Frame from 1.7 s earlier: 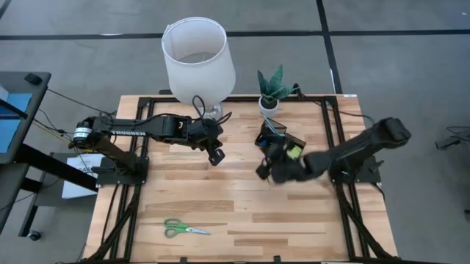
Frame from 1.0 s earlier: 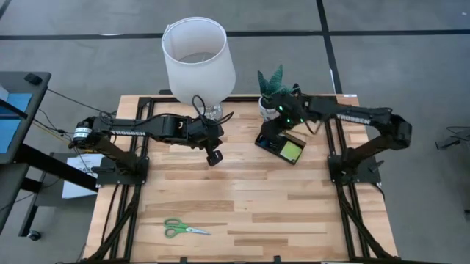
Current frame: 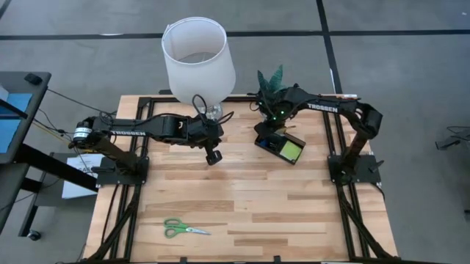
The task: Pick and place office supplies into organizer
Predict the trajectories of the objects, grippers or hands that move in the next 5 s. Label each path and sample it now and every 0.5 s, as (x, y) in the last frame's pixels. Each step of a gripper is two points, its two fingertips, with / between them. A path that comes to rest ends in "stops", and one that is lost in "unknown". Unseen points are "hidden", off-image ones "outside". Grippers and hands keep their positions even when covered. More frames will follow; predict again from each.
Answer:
green-handled scissors: (183, 229) (183, 229) (183, 229) (183, 229) (183, 229) (183, 229) (183, 229) (183, 229) (184, 223) (184, 217) hidden
yellow pencil: (282, 128) (282, 127) (279, 128) (273, 133) (273, 132) hidden (276, 133) stops
robot's left gripper: (221, 140)/(221, 140) (221, 140)/(221, 140) (221, 140)/(221, 140) (221, 140)/(221, 140) (221, 149)/(221, 149) (160, 189)/(160, 189) (173, 221)/(173, 222) (172, 219)/(173, 225) (170, 215)/(171, 218) (173, 195)/(173, 195) (214, 102)/(214, 102)
robot's right gripper: (270, 130)/(271, 130) (270, 126)/(270, 125) (268, 132)/(269, 132) (267, 134)/(269, 132) (266, 127)/(267, 125) (263, 141)/(263, 139) (278, 136)/(277, 133) (277, 140)/(277, 136) (277, 140)/(277, 136) (275, 135)/(275, 132) (281, 140)/(280, 137)

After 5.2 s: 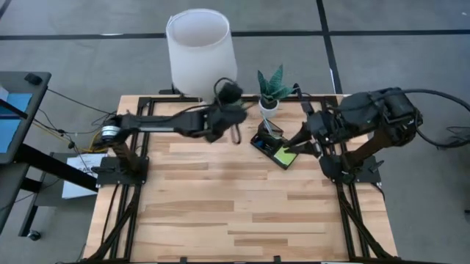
lamp with white shade: (203, 62) (200, 65) (198, 68) (201, 68) (203, 67) (202, 67) (201, 68) (201, 68) (188, 73) (167, 94) (150, 116)
robot's left gripper: (228, 87)/(228, 87) (260, 96)/(260, 96) (264, 102)/(264, 102) (265, 106)/(264, 106) (271, 114)/(270, 115) (270, 113)/(267, 115) (273, 109)/(267, 112) (263, 95)/(259, 99) (208, 73)/(210, 83) (167, 88)/(170, 100) (177, 80)/(180, 92)
robot's right gripper: (284, 150)/(283, 147) (290, 151)/(289, 148) (294, 149)/(293, 145) (294, 149)/(293, 146) (295, 148)/(294, 145) (297, 149)/(296, 146) (292, 142)/(291, 139) (293, 132)/(293, 129) (331, 118)/(331, 115) (322, 144)/(321, 140) (341, 141)/(340, 138)

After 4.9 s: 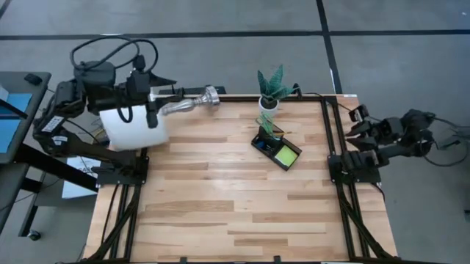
robot's left gripper: (177, 83)/(180, 95) (173, 82)/(176, 94) (164, 87)/(166, 99) (163, 108)/(164, 119) (164, 124)/(164, 134) (168, 138)/(166, 149) (174, 142)/(172, 151) (186, 150)/(185, 158) stops
robot's right gripper: (344, 139)/(343, 136) (321, 152)/(320, 149) (318, 160)/(317, 157) stops

